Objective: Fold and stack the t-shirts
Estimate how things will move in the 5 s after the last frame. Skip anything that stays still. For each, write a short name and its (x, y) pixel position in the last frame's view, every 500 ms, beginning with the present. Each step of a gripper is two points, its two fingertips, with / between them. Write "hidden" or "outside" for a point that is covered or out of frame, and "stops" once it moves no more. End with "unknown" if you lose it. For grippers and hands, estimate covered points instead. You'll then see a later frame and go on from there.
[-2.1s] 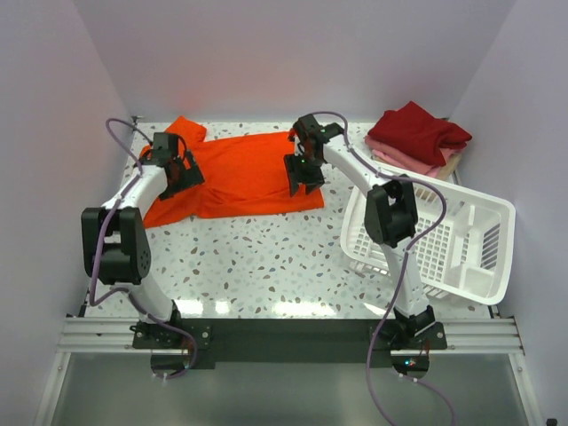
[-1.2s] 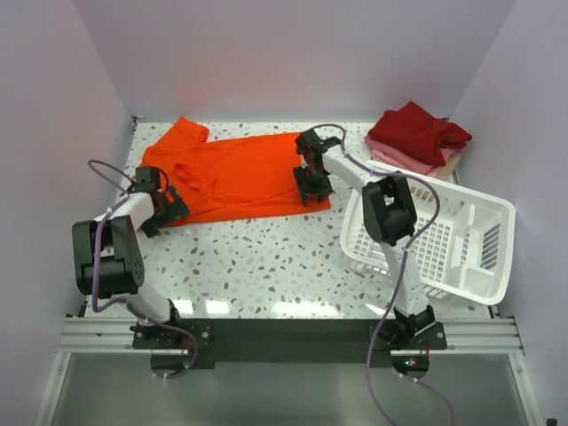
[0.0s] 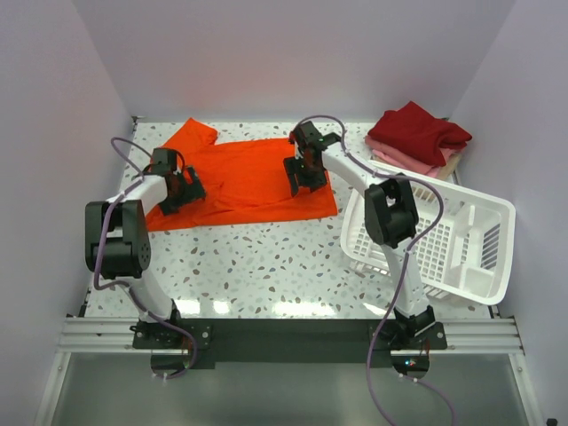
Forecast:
orange t-shirt: (234, 181) (235, 184) (235, 196) (233, 199) (233, 199) (235, 205) (236, 216) stops
robot's left gripper: (179, 211)/(203, 198) (174, 221)/(199, 209) (162, 232)/(189, 220) (154, 206)/(182, 192) (168, 221)/(193, 206) (164, 240)/(189, 225) (156, 252)/(182, 236) (154, 222)/(180, 206) (158, 226)/(184, 210) (156, 226)/(181, 210) (162, 235)/(186, 223)
robot's right gripper: (292, 194)/(309, 191) (294, 206)/(310, 203) (293, 232)/(309, 228) (288, 219)/(307, 213) (285, 219)/(304, 214) (287, 225)/(305, 220) (289, 239)/(307, 234) (281, 225)/(300, 220) (279, 220)/(298, 215) (233, 213)/(251, 207) (210, 222)/(225, 217)

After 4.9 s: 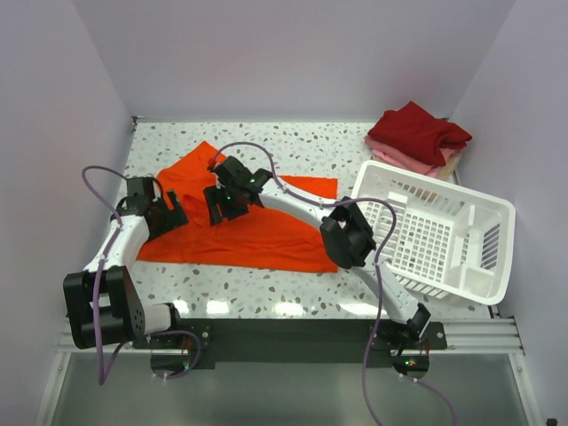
orange t-shirt: (233, 217) (233, 217) (233, 217) (233, 217) (233, 217) (233, 217) (233, 217) (233, 217) (233, 217) (232, 222) (229, 232)
robot's left gripper: (161, 234)/(185, 222) (165, 236)/(186, 226) (167, 235)/(187, 225) (168, 237)/(185, 228) (163, 241)/(179, 232) (163, 241)/(178, 231) (157, 223)/(174, 211) (181, 205)/(200, 196) (186, 220)/(204, 211) (183, 226)/(201, 218) (178, 239)/(196, 229)
robot's right gripper: (211, 224)/(226, 219) (212, 221)/(223, 217) (211, 217)/(220, 214) (216, 217)/(217, 217) (222, 217)/(222, 217) (223, 219)/(231, 216) (244, 206)/(264, 201) (289, 212)/(310, 210) (295, 217)/(315, 215) (296, 222)/(315, 220) (289, 242)/(308, 238)

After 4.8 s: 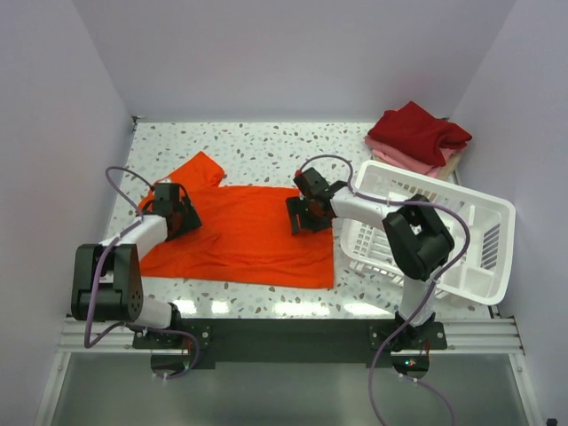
orange t-shirt: (229, 230) (228, 238) (228, 243) stops
robot's left gripper: (179, 235)/(198, 226) (175, 246)/(195, 236) (168, 223)/(190, 210) (174, 189)/(196, 179) (190, 170)/(211, 162) (193, 159)/(214, 152) (194, 163)/(213, 157) (193, 164)/(205, 161) (198, 162)/(198, 162) (189, 157)/(189, 157) (172, 170)/(172, 170)
robot's right gripper: (292, 235)/(312, 232) (287, 248)/(306, 243) (298, 243)/(319, 239) (297, 207)/(319, 206) (317, 197)/(336, 198) (326, 202)/(339, 203) (328, 203)/(333, 204) (328, 204)/(332, 204) (328, 204)/(329, 204) (327, 202)/(327, 202) (320, 209)/(321, 209)

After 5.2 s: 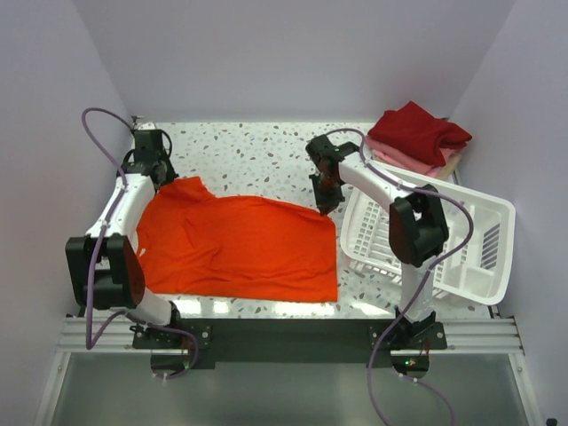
orange t-shirt: (229, 245) (230, 257) (230, 262) (230, 264) (230, 264) (230, 264) (231, 261) (238, 242) (246, 218) stops
white plastic laundry basket: (429, 233) (430, 235) (433, 240) (438, 244) (439, 247) (437, 245) (436, 244) stops
robot's left gripper: (167, 177)/(167, 177) (145, 201)/(145, 201) (135, 221)/(135, 221) (117, 237)/(138, 218) (140, 229)/(159, 214) (160, 234)/(176, 222) (168, 239)/(183, 229) (179, 213)/(193, 205) (189, 172)/(205, 164) (203, 177)/(216, 172) (201, 185)/(208, 182)
robot's right gripper: (323, 214)/(323, 214) (330, 227)/(331, 226) (332, 239)/(333, 239) (326, 248)/(337, 244) (320, 243)/(327, 241) (314, 241)/(320, 239) (308, 239)/(313, 237) (318, 215)/(323, 214) (317, 202)/(327, 201) (314, 201)/(326, 201) (313, 208)/(324, 207)

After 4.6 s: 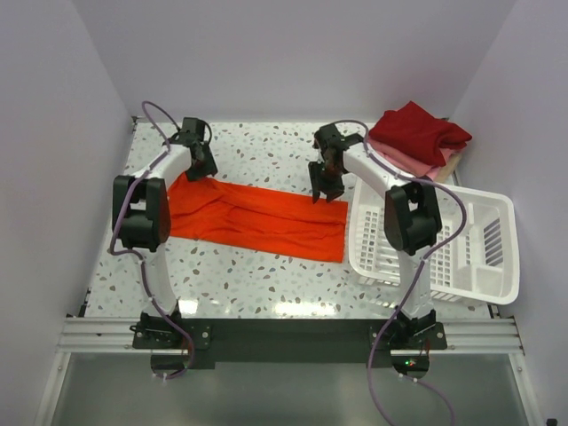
robot's left gripper: (201, 179)/(213, 174) (204, 185)/(206, 184) (201, 188)/(201, 188) (204, 208)/(204, 208) (195, 218)/(210, 212) (178, 205)/(193, 198) (179, 204)/(192, 199) (184, 204)/(186, 203) (185, 212)/(185, 212) (187, 223)/(187, 223) (176, 192)/(194, 183)
robot's right gripper: (314, 202)/(325, 201) (312, 208)/(324, 208) (311, 211)/(323, 210) (310, 210)/(322, 209) (306, 206)/(319, 205) (304, 205)/(317, 204) (304, 208)/(316, 207) (304, 209)/(317, 208) (304, 209)/(316, 208) (300, 211)/(312, 211) (298, 208)/(311, 207)

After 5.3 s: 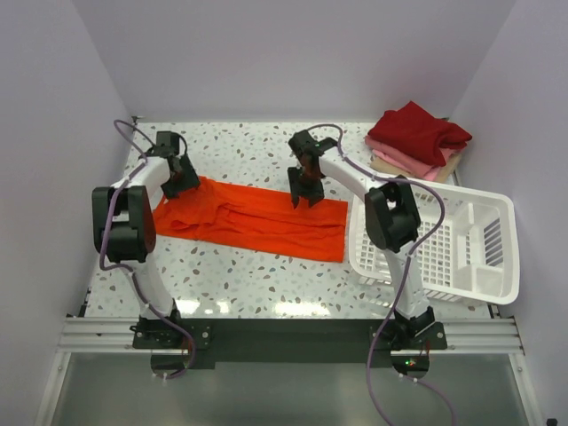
orange t-shirt: (246, 217) (244, 217) (248, 221) (248, 221) (248, 221) (248, 220) (244, 213) (241, 210) (241, 209) (240, 209) (233, 207)
robot's left gripper: (179, 196)/(196, 188) (163, 210)/(179, 199) (161, 214)/(176, 204) (161, 191)/(176, 180) (184, 226)/(199, 215) (183, 222)/(198, 211) (175, 184)/(190, 175) (175, 163)/(189, 155) (191, 167)/(208, 159) (190, 182)/(206, 175) (184, 170)/(200, 163)
robot's right gripper: (295, 206)/(308, 205) (303, 211)/(316, 212) (310, 215)/(323, 216) (307, 214)/(322, 214) (309, 219)/(323, 218) (308, 224)/(322, 222) (292, 239)/(307, 236) (282, 232)/(299, 228) (286, 246)/(301, 241) (286, 252)/(301, 247) (270, 264)/(285, 258)

